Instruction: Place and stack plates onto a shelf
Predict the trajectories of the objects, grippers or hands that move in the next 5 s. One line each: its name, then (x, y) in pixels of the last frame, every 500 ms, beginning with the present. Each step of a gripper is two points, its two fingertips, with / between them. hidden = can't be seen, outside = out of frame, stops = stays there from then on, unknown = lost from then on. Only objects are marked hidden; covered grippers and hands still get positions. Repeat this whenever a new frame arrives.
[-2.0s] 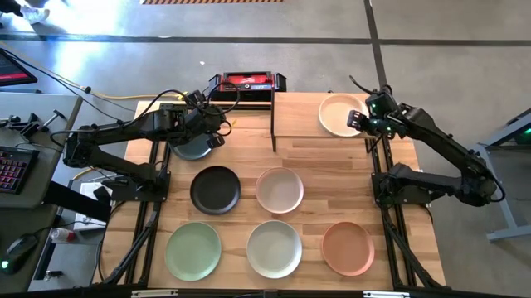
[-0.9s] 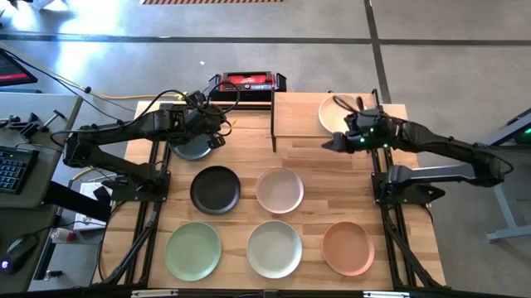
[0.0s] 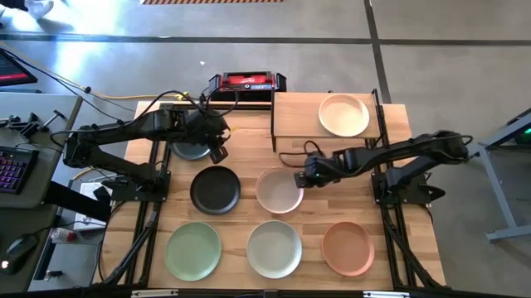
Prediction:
pale pink plate: (280, 190) (279, 190) (279, 190) (279, 191) (279, 192) (290, 165) (315, 135) (344, 106) stops
robot's right gripper: (302, 183)/(305, 183) (299, 190)/(303, 189) (297, 192)/(301, 191) (299, 192)/(300, 192) (301, 187)/(301, 187) (311, 166)/(311, 166) (340, 132)/(340, 132) (366, 114)/(366, 114) (373, 102)/(373, 102) (370, 117)/(370, 117) (369, 117)/(369, 117)

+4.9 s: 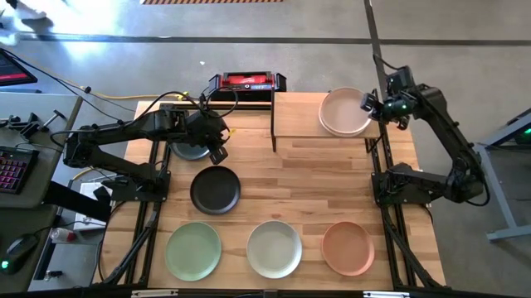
robot's right gripper: (369, 117)/(369, 117) (368, 113)/(368, 113) (366, 111)/(370, 114) (363, 117)/(367, 118) (360, 126)/(365, 127) (361, 125)/(366, 126) (359, 125)/(363, 127) (355, 128)/(360, 129) (344, 126)/(349, 127) (317, 136)/(321, 136) (319, 131)/(324, 132)

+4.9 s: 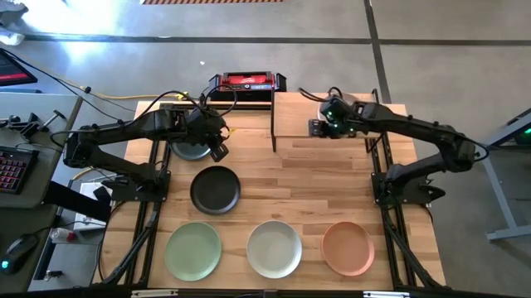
robot's left gripper: (221, 132)/(225, 137) (221, 132)/(225, 137) (209, 149)/(212, 153) (212, 169)/(214, 174) (213, 177)/(216, 182) (214, 174)/(218, 178) (216, 177)/(220, 180) (218, 179)/(223, 182) stops
robot's right gripper: (317, 132)/(321, 133) (327, 130)/(331, 130) (299, 141)/(303, 140) (294, 162)/(297, 161) (305, 203)/(307, 199) (325, 224)/(325, 218) (329, 233)/(327, 227) (329, 232)/(327, 227) (328, 233)/(326, 228) (327, 233)/(326, 230) (329, 232)/(329, 232)

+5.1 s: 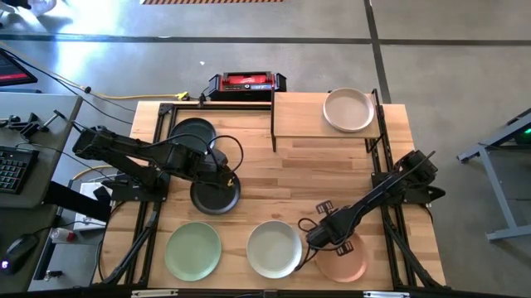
terracotta plate: (342, 256) (345, 253) (345, 253) (345, 252) (344, 252) (344, 251) (343, 249) (340, 240) (329, 205) (330, 163) (340, 117)
robot's right gripper: (331, 230)/(331, 230) (333, 224)/(333, 224) (331, 225)/(331, 225) (328, 230)/(326, 226) (327, 232)/(325, 227) (328, 233)/(326, 229) (334, 226)/(334, 226) (339, 218)/(339, 218) (344, 192)/(344, 192) (350, 151)/(350, 151) (360, 123)/(360, 123)

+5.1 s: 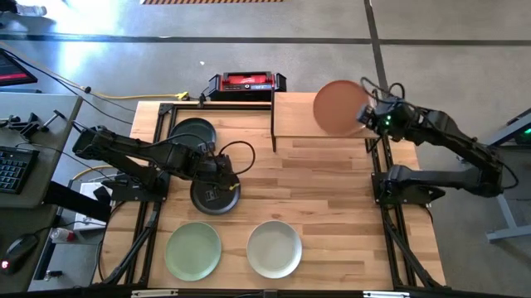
terracotta plate: (342, 108) (354, 98) (351, 102) (348, 99) (348, 108) stops
robot's left gripper: (223, 169)/(224, 175) (223, 168)/(224, 174) (222, 161)/(223, 167) (220, 158)/(221, 164) (220, 158)/(221, 164) (220, 161)/(221, 167) (219, 170)/(221, 176) (225, 185)/(228, 190) (231, 197)/(234, 201) stops
robot's right gripper: (363, 120)/(363, 120) (373, 114)/(373, 114) (370, 115)/(370, 115) (366, 111)/(368, 112) (365, 110)/(367, 113) (347, 123)/(349, 125) (327, 145)/(329, 146) (323, 152)/(325, 152) (322, 158)/(324, 157) stops

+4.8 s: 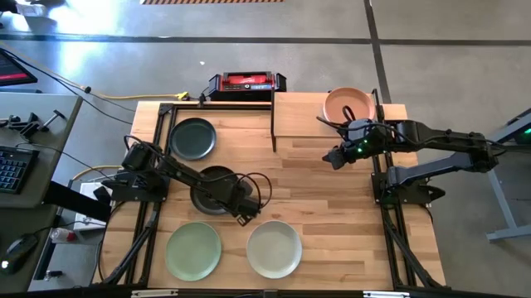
black plate: (215, 190) (215, 190) (220, 185) (227, 178) (227, 160) (230, 127) (250, 101) (261, 88) (261, 79) (264, 76) (265, 74)
robot's left gripper: (233, 202)/(237, 206) (234, 200)/(238, 204) (235, 201)/(236, 202) (237, 200)/(237, 200) (230, 182)/(230, 182) (228, 151)/(228, 151) (246, 127)/(246, 127) (257, 114)/(257, 114) (255, 107)/(255, 108) (256, 107)/(256, 107) (260, 105)/(260, 105)
robot's right gripper: (323, 159)/(325, 158) (323, 159)/(325, 158) (323, 159)/(325, 157) (323, 159)/(325, 157) (323, 155)/(325, 154) (319, 147)/(321, 146) (319, 122)/(321, 122) (316, 120)/(319, 120) (322, 125)/(325, 125) (328, 125)/(331, 124) (331, 123)/(334, 123)

